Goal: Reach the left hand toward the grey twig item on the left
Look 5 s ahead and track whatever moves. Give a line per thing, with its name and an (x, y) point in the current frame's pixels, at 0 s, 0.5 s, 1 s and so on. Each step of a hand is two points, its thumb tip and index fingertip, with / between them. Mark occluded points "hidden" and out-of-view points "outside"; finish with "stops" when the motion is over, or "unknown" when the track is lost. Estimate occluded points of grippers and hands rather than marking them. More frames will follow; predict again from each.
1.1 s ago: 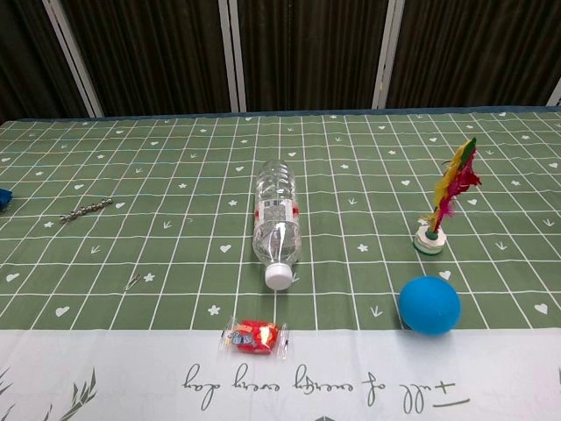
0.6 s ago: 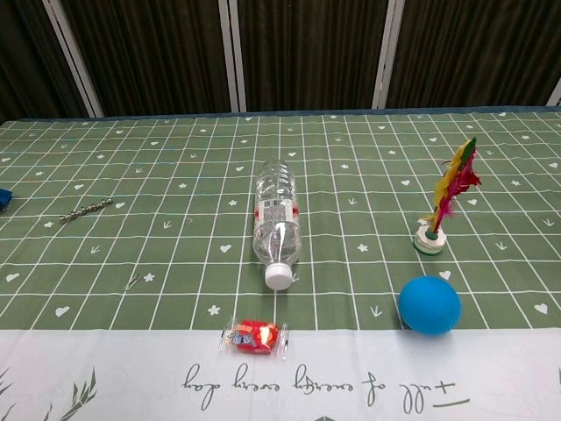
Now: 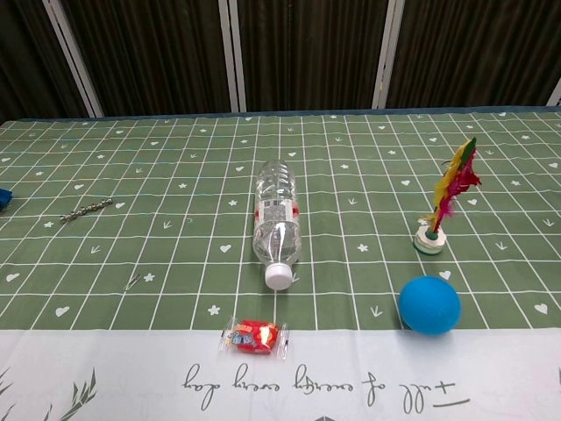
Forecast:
grey beaded twig item: (87, 210) (87, 210) (87, 210) (87, 210) (87, 210) (87, 210) (87, 210) (87, 210) (94, 203) (122, 188) (142, 184)
left robot hand: outside (54, 179)/(58, 146) (77, 183)/(77, 153) (101, 195)/(96, 171) (105, 205)/(99, 184) (102, 209)/(98, 191) (103, 209)/(98, 195) (100, 213)/(96, 201) (109, 205)/(106, 195) (134, 187)/(133, 178) (149, 179)/(150, 170)

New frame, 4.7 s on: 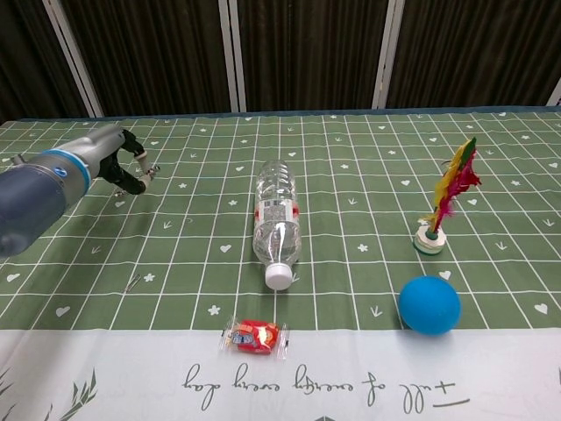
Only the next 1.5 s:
grey beaded twig item: (138, 181) (146, 187) (129, 209) (127, 230)
left robot hand: (148, 178)/(147, 170) (149, 179)/(153, 170) (130, 202)/(135, 190) (128, 223)/(134, 211)

